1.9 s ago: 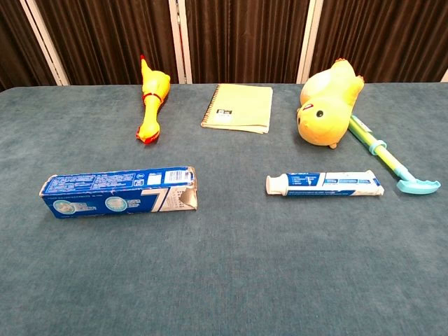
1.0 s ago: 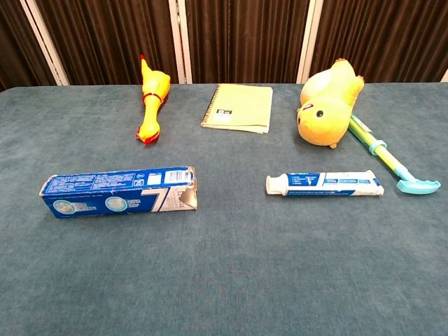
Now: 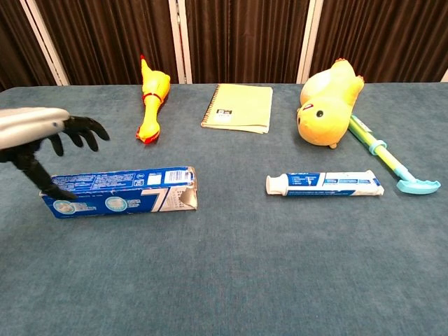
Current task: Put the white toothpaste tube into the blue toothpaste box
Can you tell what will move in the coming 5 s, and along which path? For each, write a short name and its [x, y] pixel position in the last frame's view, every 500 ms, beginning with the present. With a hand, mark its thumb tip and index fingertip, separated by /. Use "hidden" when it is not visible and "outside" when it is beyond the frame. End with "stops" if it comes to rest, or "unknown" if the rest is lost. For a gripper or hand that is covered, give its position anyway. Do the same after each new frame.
blue toothpaste box: [120, 192] [117, 193] [114, 180] [82, 106] [78, 90] [77, 86] [79, 88] [82, 92] [95, 99] [121, 108] [149, 93]
white toothpaste tube: [325, 184] [325, 184] [325, 184] [325, 184] [325, 184] [325, 184] [325, 186] [319, 178] [323, 142] [343, 83] [347, 35]
left robot hand: [74, 197]/[108, 139] [108, 205]/[128, 165] [115, 193]/[129, 152] [80, 125]/[90, 74] [69, 111]/[81, 58] [66, 107]/[79, 54] [68, 110]/[81, 57] [71, 113]/[83, 60] [87, 119]/[98, 68] [116, 128]/[124, 80] [141, 115]/[148, 67]
right robot hand: outside outside outside outside [375, 191]/[332, 146] [373, 195]/[331, 151] [373, 199]/[342, 167] [367, 187]/[343, 161] [365, 140]/[343, 114] [378, 73]/[356, 46] [387, 45]/[364, 18]

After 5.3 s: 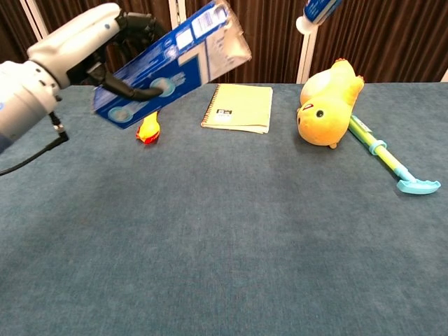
blue toothpaste box: [174, 65] [190, 39] [186, 43] [192, 47] [212, 55] [234, 54] [238, 48] [239, 42] [240, 40] [243, 46] [255, 46]
left robot hand: [162, 91]/[167, 39] [177, 61]/[174, 8] [176, 64]/[174, 13] [182, 68]/[180, 18] [203, 75]/[201, 26] [223, 76]/[221, 27] [227, 72]/[225, 21] [232, 67]/[227, 14] [236, 66]/[229, 10] [238, 69]/[232, 13] [250, 68]/[244, 11]

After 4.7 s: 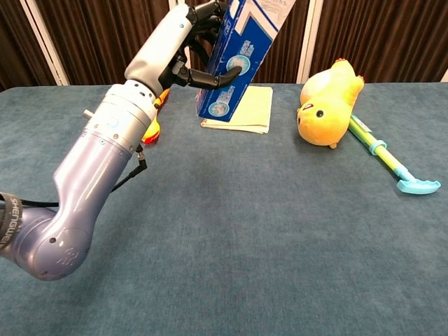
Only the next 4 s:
blue toothpaste box: [246, 46] [260, 45] [286, 42] [302, 33] [292, 30] [243, 58] [183, 138] [176, 177] [176, 177]
left robot hand: [241, 69]/[234, 13] [256, 67]/[250, 9] [282, 65]/[275, 4] [300, 54]/[291, 1] [289, 49]/[280, 1] [237, 79]/[234, 24] [175, 159]/[187, 113] [157, 167]/[176, 87] [16, 157]/[41, 60]

